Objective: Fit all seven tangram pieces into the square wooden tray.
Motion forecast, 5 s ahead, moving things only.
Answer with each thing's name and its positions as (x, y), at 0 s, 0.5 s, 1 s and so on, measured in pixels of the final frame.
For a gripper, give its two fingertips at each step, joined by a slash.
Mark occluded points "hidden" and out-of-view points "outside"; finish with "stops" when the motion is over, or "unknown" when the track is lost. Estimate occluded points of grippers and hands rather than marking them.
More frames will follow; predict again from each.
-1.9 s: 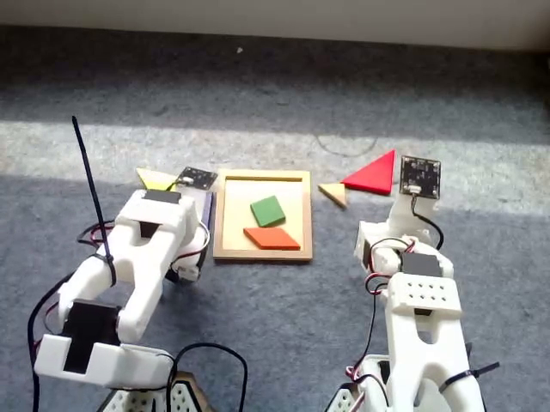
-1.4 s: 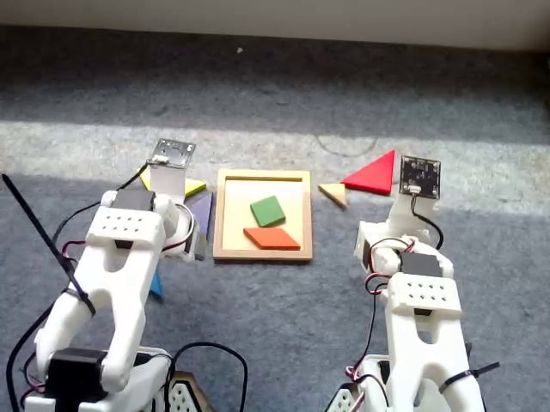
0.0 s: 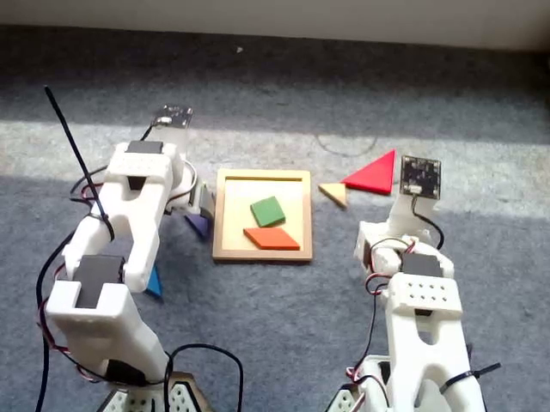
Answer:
purple triangle: (200, 213) (198, 215) (188, 243) (187, 243) (187, 243) (187, 243) (189, 240) (201, 229) (229, 233) (232, 233) (234, 233)
left gripper: (173, 214)/(211, 221) (174, 212)/(214, 219) (181, 215)/(207, 222) (169, 226)/(204, 233) (160, 240)/(204, 245) (165, 245)/(206, 251) (172, 241)/(205, 248) (185, 228)/(215, 235) (214, 233)/(243, 242) (215, 227)/(251, 235) (212, 238)/(238, 246)

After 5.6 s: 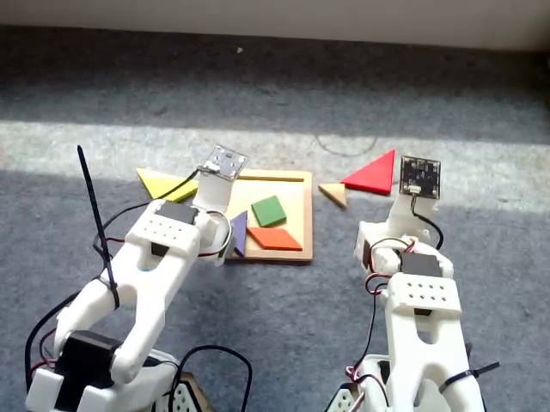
left gripper: (209, 251)/(223, 258) (217, 247)/(231, 253) (225, 243)/(238, 248) (223, 245)/(236, 250) (220, 253)/(232, 259) (186, 243)/(199, 247) (143, 255)/(156, 253) (130, 267)/(142, 264) (125, 276)/(137, 273) stops
right gripper: (368, 263)/(381, 264) (368, 263)/(381, 264) (368, 263)/(381, 264) (368, 263)/(381, 264) (368, 263)/(381, 264) (367, 263)/(380, 264) (339, 251)/(352, 248) (305, 237)/(317, 233) (276, 227)/(287, 221) (264, 232)/(275, 226) (274, 219)/(286, 214)

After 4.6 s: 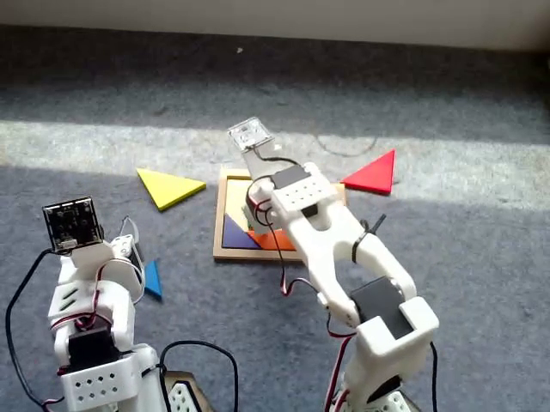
green square: (260, 214) (260, 214) (247, 215) stops
small tan triangle: (336, 192) hidden (336, 192) (336, 192) hidden hidden hidden hidden hidden (314, 184) (283, 203)
right gripper: (261, 233)/(272, 227) (277, 216)/(288, 211) (262, 223)/(273, 217) (254, 225)/(266, 218) (291, 212)/(308, 207) (327, 199)/(351, 196) (321, 206)/(351, 198) (322, 207)/(348, 198) (322, 198)/(344, 188) (307, 199)/(329, 188) (279, 220)/(299, 207)

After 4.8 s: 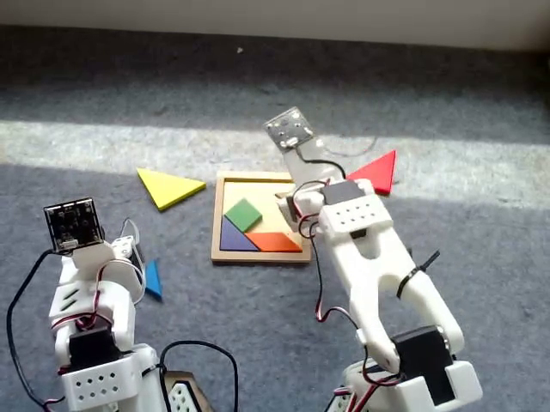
small tan triangle: (293, 197) (269, 212) (266, 224) (265, 225) (265, 226) (265, 226) (264, 226) stops
right gripper: (288, 214)/(308, 202) (266, 230)/(284, 214) (266, 239)/(283, 221) (264, 239)/(283, 220) (270, 229)/(288, 212) (280, 218)/(291, 209) (287, 223)/(299, 215) (310, 217)/(322, 210) (332, 213)/(349, 208) (356, 218)/(388, 219) (356, 176)/(391, 194)

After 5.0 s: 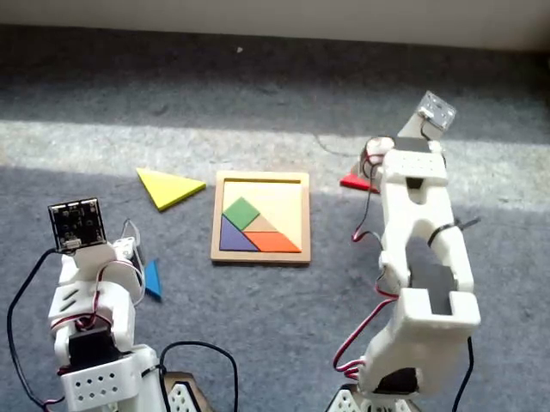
large red triangle: (376, 176) (374, 175) (374, 175) (374, 175) (372, 172) (370, 169) (368, 167) (367, 166) stops
right gripper: (356, 176)/(391, 194) (340, 171)/(377, 192) (339, 179)/(377, 196) (348, 170)/(381, 193) (354, 163)/(381, 186) (358, 157)/(383, 179) (354, 155)/(384, 174) (350, 155)/(385, 170) (348, 155)/(386, 169) (347, 156)/(387, 169) (344, 154)/(387, 164)

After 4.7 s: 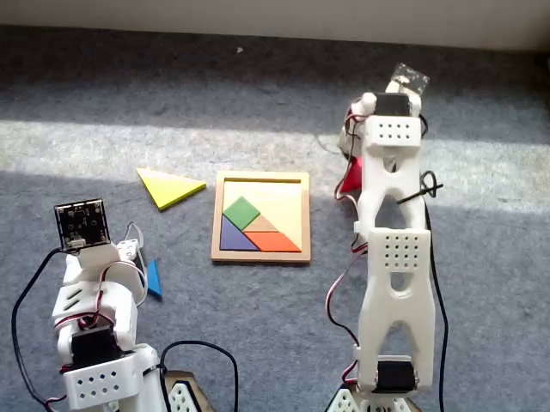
large red triangle: (366, 167) (364, 162) (357, 163) (333, 186) (309, 209) (296, 220) (286, 215) (278, 225) (279, 222) (281, 220) (277, 232)
right gripper: (346, 156)/(388, 168) (343, 152)/(386, 162) (335, 155)/(380, 160) (312, 184)/(354, 179) (288, 212)/(327, 198) (272, 225)/(310, 205) (262, 210)/(308, 199) (252, 219)/(300, 213) (265, 228)/(301, 217) (278, 238)/(302, 221) (275, 250)/(298, 232)

